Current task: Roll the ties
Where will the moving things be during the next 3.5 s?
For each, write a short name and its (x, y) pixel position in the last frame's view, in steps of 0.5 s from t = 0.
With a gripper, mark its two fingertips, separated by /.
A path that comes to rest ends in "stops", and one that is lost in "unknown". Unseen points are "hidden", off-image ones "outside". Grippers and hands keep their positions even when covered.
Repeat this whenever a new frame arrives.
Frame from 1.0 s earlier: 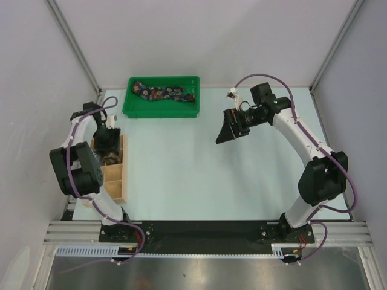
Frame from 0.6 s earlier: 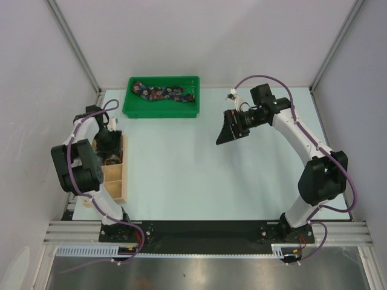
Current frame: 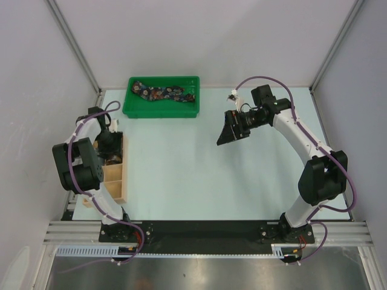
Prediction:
robot's left gripper: (110, 159)/(122, 158) (108, 159)/(122, 158) (107, 158)/(121, 157) (106, 155)/(122, 154) (106, 149)/(121, 148) (111, 155)/(124, 154) (110, 152)/(125, 151) (118, 122)/(138, 127)
robot's right gripper: (218, 144)/(226, 141) (218, 144)/(226, 141) (217, 144)/(226, 141) (217, 143)/(226, 141) (217, 143)/(226, 142) (218, 143)/(226, 141) (218, 143)/(227, 142) (243, 128)/(254, 128)

